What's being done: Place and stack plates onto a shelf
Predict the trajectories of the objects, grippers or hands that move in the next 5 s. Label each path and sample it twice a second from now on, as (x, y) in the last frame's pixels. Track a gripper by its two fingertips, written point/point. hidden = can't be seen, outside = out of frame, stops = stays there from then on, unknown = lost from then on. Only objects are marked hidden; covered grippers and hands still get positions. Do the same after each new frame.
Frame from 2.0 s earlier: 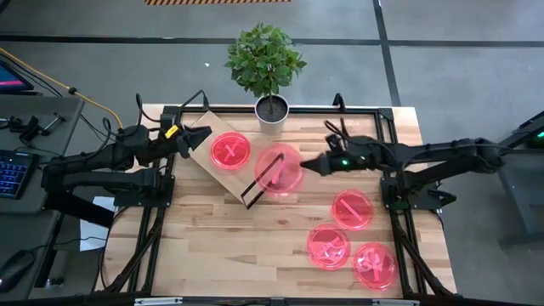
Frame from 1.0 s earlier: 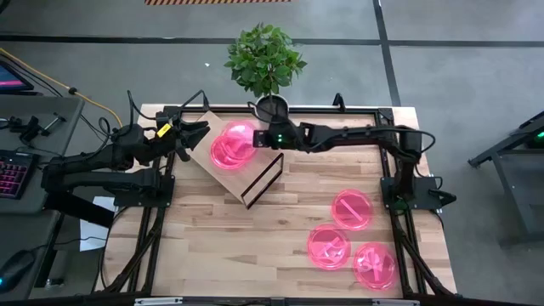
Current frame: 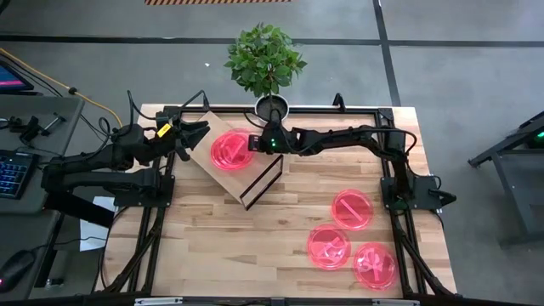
pink translucent plate: (352, 209) (352, 209) (352, 209) (352, 209) (352, 209) (348, 210) (321, 196) (322, 196) (320, 196) (317, 192) (313, 186)
robot's right gripper: (254, 144)/(255, 144) (247, 144)/(253, 144) (285, 152)/(291, 147) (340, 189)/(347, 188) (357, 213)/(364, 210) (348, 215)/(348, 215) (320, 199)/(321, 199) (344, 192)/(349, 192) (334, 186)/(341, 189) (332, 188)/(333, 188) (332, 184)/(332, 184)

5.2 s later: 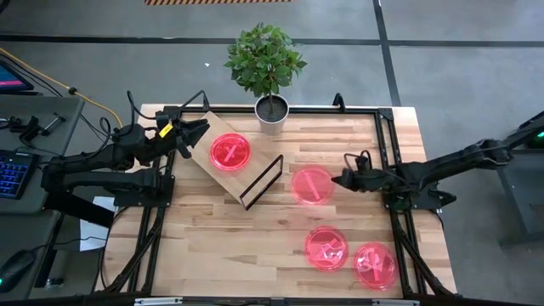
pink translucent plate: (312, 184) (306, 144) (252, 131) (232, 142) (232, 145) (233, 150) stops
robot's left gripper: (207, 121)/(209, 125) (206, 118)/(207, 122) (204, 116)/(205, 120) (204, 116)/(205, 120) (204, 116)/(205, 120) (204, 116)/(205, 120) (204, 116)/(205, 120) (231, 139)/(232, 140) (236, 147)/(236, 147) (237, 150)/(237, 150) (226, 152)/(226, 152)
robot's right gripper: (332, 179)/(332, 179) (328, 141)/(328, 141) (274, 126)/(274, 126) (250, 131)/(250, 131) (250, 136)/(250, 136) (244, 137)/(251, 136) (271, 137)/(277, 133) (316, 126)/(317, 126) (342, 143)/(342, 143) (334, 157)/(334, 157) (334, 156)/(334, 156)

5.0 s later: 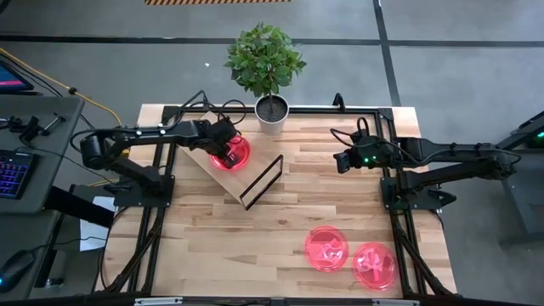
pink translucent plate: (326, 248) (326, 248) (326, 249) (325, 249) (321, 250) (312, 245) (284, 176) (259, 136) (247, 135) (238, 142) (231, 149)
robot's left gripper: (226, 152)/(226, 152) (239, 151)/(239, 151) (231, 149)/(231, 149) (232, 149)/(232, 149) (231, 147)/(231, 147) (231, 147)/(231, 147) (230, 136)/(230, 137) (208, 120)/(208, 121) stops
robot's right gripper: (334, 156)/(334, 156) (335, 179)/(335, 179) (347, 230)/(352, 227) (339, 242)/(345, 240) (338, 242)/(339, 242) (332, 236)/(332, 236) (308, 173)/(308, 173) (284, 131)/(284, 131) (254, 136)/(254, 136) (251, 143)/(251, 143) (246, 141)/(250, 141)

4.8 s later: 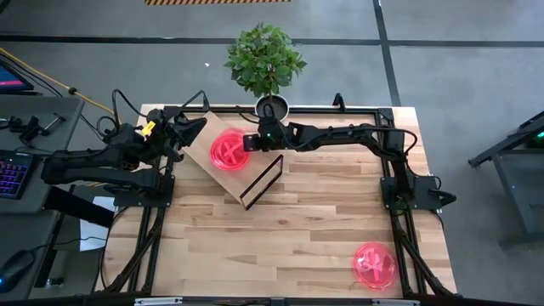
pink translucent plate: (375, 265) (375, 265) (375, 265) (375, 265) (375, 265) (375, 265) (371, 264) (367, 263) (331, 228) (309, 207) (309, 207)
robot's left gripper: (206, 119)/(206, 120) (206, 119)/(206, 120) (207, 119)/(206, 120) (209, 122)/(209, 122) (213, 126)/(213, 127) (217, 129)/(218, 130) stops
robot's right gripper: (248, 143)/(249, 143) (247, 142)/(254, 141) (277, 141)/(282, 136) (311, 156)/(315, 153) (322, 177)/(322, 176) (371, 248)/(376, 243) (375, 269)/(382, 265) (365, 264)/(365, 264) (321, 221)/(321, 221) (313, 210)/(313, 210) (335, 200)/(335, 200)

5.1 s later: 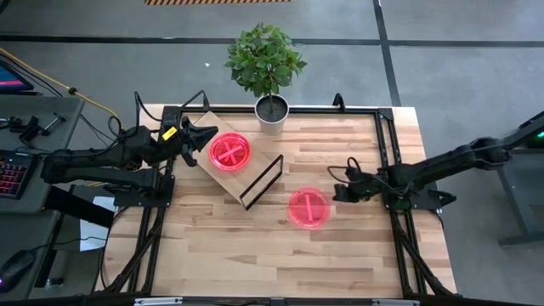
pink translucent plate: (309, 207) (309, 207) (309, 207) (307, 206) (306, 207) (299, 197) (266, 148) (242, 135) (235, 145) (231, 151) (230, 152)
robot's left gripper: (217, 129)/(217, 129) (217, 127)/(217, 128) (217, 127)/(217, 128) (217, 127)/(217, 128) (217, 127)/(217, 128) (217, 127)/(217, 128) (209, 118)/(209, 119) stops
robot's right gripper: (333, 199)/(334, 199) (328, 194)/(334, 195) (319, 196)/(326, 196) (322, 196)/(323, 196) (324, 198)/(324, 198) (319, 190)/(319, 190) (287, 130)/(287, 130) (262, 126)/(262, 126) (258, 136)/(258, 136) (251, 145)/(251, 145) (245, 142)/(250, 142)

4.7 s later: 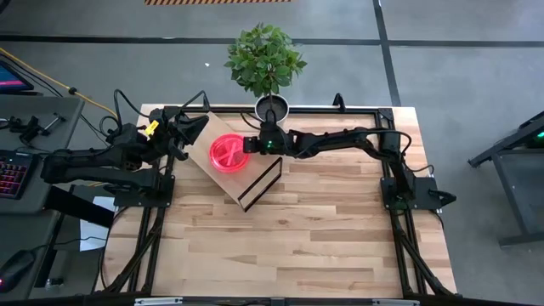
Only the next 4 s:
robot's left gripper: (208, 117)/(208, 118) (208, 118)/(208, 118) (212, 121)/(212, 122) (217, 146)/(217, 146) (213, 157)/(213, 157) (206, 163)/(206, 163) (213, 168)/(213, 168) stops
robot's right gripper: (246, 143)/(248, 143) (249, 139)/(255, 138) (297, 152)/(302, 148) (317, 155)/(317, 155) (319, 145)/(319, 145) (320, 153)/(320, 153) (334, 169)/(334, 169) (344, 174)/(344, 174) (347, 175)/(347, 175)

